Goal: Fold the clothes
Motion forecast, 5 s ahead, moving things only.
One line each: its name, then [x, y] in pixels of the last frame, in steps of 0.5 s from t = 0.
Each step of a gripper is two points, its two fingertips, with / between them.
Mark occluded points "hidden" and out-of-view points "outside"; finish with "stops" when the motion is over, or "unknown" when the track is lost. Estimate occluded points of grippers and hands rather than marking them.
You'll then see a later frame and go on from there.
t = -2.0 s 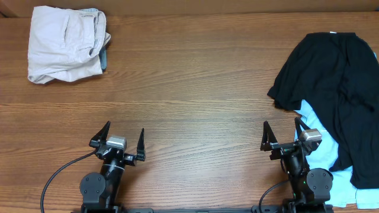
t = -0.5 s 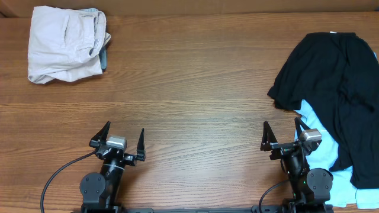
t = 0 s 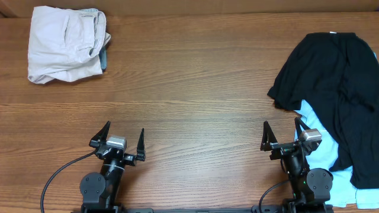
robot's left gripper: [110, 123]/[142, 129] [110, 123]/[142, 129] [110, 123]/[142, 129] [110, 123]/[142, 129] [108, 123]/[141, 128] [107, 123]/[140, 128] [108, 124]/[141, 130] [100, 107]/[135, 114] [100, 75]/[134, 81] [115, 80]/[144, 85] [119, 84]/[146, 88]
robot's right gripper: [266, 122]/[295, 118] [266, 122]/[295, 118] [266, 122]/[295, 118] [266, 122]/[295, 118] [266, 122]/[295, 118] [269, 119]/[300, 114] [269, 119]/[300, 114] [276, 110]/[311, 105] [273, 74]/[307, 73] [274, 77]/[301, 83] [288, 90]/[303, 97]

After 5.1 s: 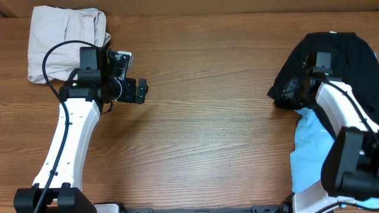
black t-shirt: [338, 92] [338, 92] [338, 91] [313, 92] [240, 106] [211, 114] [211, 114] [211, 114] [211, 114] [212, 104] [213, 99]
robot's left gripper: [119, 84]/[146, 88] [119, 84]/[146, 88] [120, 75]/[139, 78] [93, 60]/[121, 62] [60, 67]/[92, 64] [64, 68]/[96, 65] [84, 71]/[113, 69] [88, 75]/[116, 73] stops
robot's right gripper: [287, 94]/[301, 100] [288, 95]/[294, 98] [292, 90]/[292, 90] [273, 54]/[273, 54] [180, 93]/[185, 91] [204, 77]/[222, 75] [220, 99]/[235, 100] [219, 106]/[231, 106] [221, 97]/[229, 97] [223, 63]/[223, 63] [249, 0]/[249, 0]

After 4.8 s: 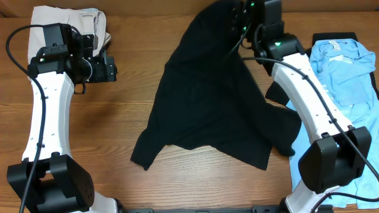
black t-shirt: [212, 97] [216, 102] [214, 102] [214, 102] [214, 102] [214, 102] [214, 102] [213, 102] [188, 95] [191, 90] [193, 84]
robot's left gripper: [88, 73]/[116, 70] [88, 72]/[116, 70] [83, 74]/[114, 71] [85, 101]/[117, 94] [131, 147]/[158, 140] [133, 157]/[150, 151] [138, 151]/[147, 148] [139, 147]/[139, 147] [100, 78]/[100, 78] [97, 74]/[97, 74] [96, 74]/[97, 74]
robot's right gripper: [235, 8]/[236, 8] [261, 19]/[265, 20] [261, 11]/[287, 21] [270, 63]/[301, 74] [262, 73]/[291, 83] [257, 81]/[284, 91] [257, 83]/[284, 93] [257, 84]/[282, 94] [225, 115]/[249, 120] [217, 143]/[236, 146] [234, 144]/[234, 144]

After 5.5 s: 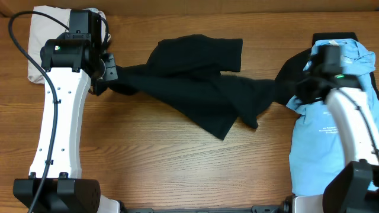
black t-shirt: [196, 79] [196, 79] [195, 79] [193, 78] [182, 69] [192, 53] [192, 72] [183, 81] [177, 48] [175, 18] [176, 34]
robot's left gripper: [101, 76]/[101, 76] [115, 73]/[115, 73] [116, 69]/[116, 69] [116, 69]/[116, 69] [99, 55]/[100, 55] [78, 18]/[79, 18] [46, 26]/[46, 26] [6, 35]/[6, 35] outside outside [98, 41]/[99, 41]
robot's right gripper: [282, 83]/[289, 89] [242, 95]/[259, 99] [213, 132]/[229, 130] [217, 133]/[226, 132] [246, 97]/[247, 97] [329, 39]/[329, 39] [336, 48]/[336, 48] [357, 56]/[357, 56] outside outside [276, 35]/[276, 35]

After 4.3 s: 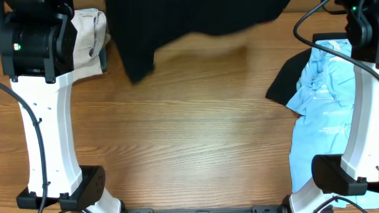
black t-shirt: [175, 12] [176, 28] [179, 39] [181, 49] [186, 73] [189, 47] [190, 6] [190, 27] [190, 48] [191, 68] [192, 88]
robot's left gripper: outside [84, 9]/[85, 9] [98, 55]/[98, 55] [59, 24]/[59, 24] [5, 11]/[6, 11] outside outside [104, 39]/[104, 39] [101, 56]/[101, 56] [105, 104]/[105, 104] [110, 143]/[110, 143]
robot's right gripper: outside [284, 10]/[284, 10] [278, 47]/[278, 47] [316, 25]/[316, 25] [371, 28]/[371, 28] outside outside [288, 33]/[288, 33] [295, 55]/[295, 55] [292, 109]/[292, 109] [287, 149]/[287, 149]

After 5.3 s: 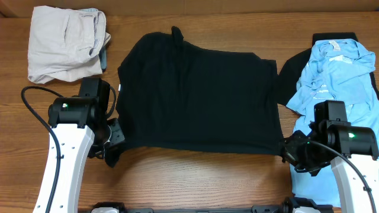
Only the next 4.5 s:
black t-shirt: [193, 99] [193, 95] [193, 90] [193, 88] [193, 88] [193, 88] [193, 89] [194, 91] [194, 94] [194, 97]
robot's left gripper: [110, 147]/[111, 147] [114, 120]/[114, 120] [124, 99]/[124, 99] [114, 94]/[134, 87] [107, 50]/[137, 50] [140, 66]/[165, 71] [135, 79]/[160, 83] [127, 104]/[153, 103] [124, 97]/[151, 97] [137, 26]/[165, 33]
robot's right gripper: [286, 159]/[286, 159] [283, 135]/[283, 135] [277, 110]/[277, 110] [273, 107]/[278, 110] [278, 69]/[294, 78] [276, 69]/[295, 78] [275, 72]/[295, 80] [274, 78]/[294, 86] [274, 76]/[295, 83] [275, 68]/[295, 75]

